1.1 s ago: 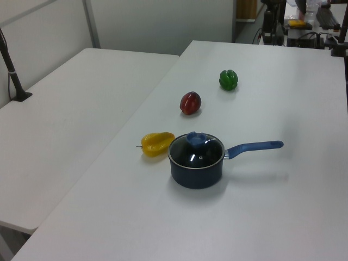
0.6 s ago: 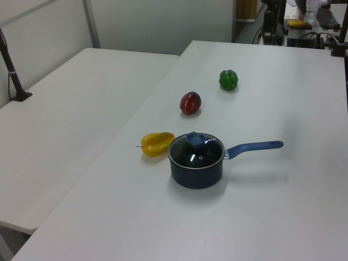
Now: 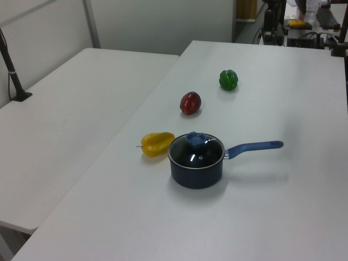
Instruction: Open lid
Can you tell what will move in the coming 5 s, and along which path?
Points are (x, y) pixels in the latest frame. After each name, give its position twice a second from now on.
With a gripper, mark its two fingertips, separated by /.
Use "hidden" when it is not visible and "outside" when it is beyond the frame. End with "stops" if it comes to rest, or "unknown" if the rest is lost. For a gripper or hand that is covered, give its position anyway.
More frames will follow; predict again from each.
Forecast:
gripper: (273, 31)/(268, 41) (273, 31)/(268, 41) (273, 31)/(268, 41) (274, 30)/(269, 40) (274, 30)/(269, 40) (274, 30)/(269, 40) (274, 30)/(269, 40) (275, 30)/(269, 40) (274, 32)/(269, 42) (257, 52)/(254, 62) (225, 92)/(220, 105)

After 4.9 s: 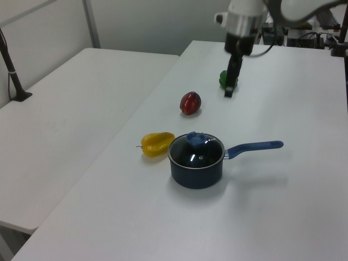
glass lid with blue knob: (196, 150) (196, 150) (196, 150) (196, 150) (196, 150) (196, 150) (196, 150) (196, 136) (205, 114) (228, 102) (235, 105)
gripper: (234, 81)/(230, 93) (207, 116)/(201, 130) (201, 126)/(197, 142) (201, 128)/(196, 144) (200, 131)/(196, 146) (199, 132)/(196, 145) (198, 133)/(195, 144) (197, 123)/(194, 134) (206, 99)/(200, 108) (234, 86)/(227, 93) (240, 92)/(233, 99)

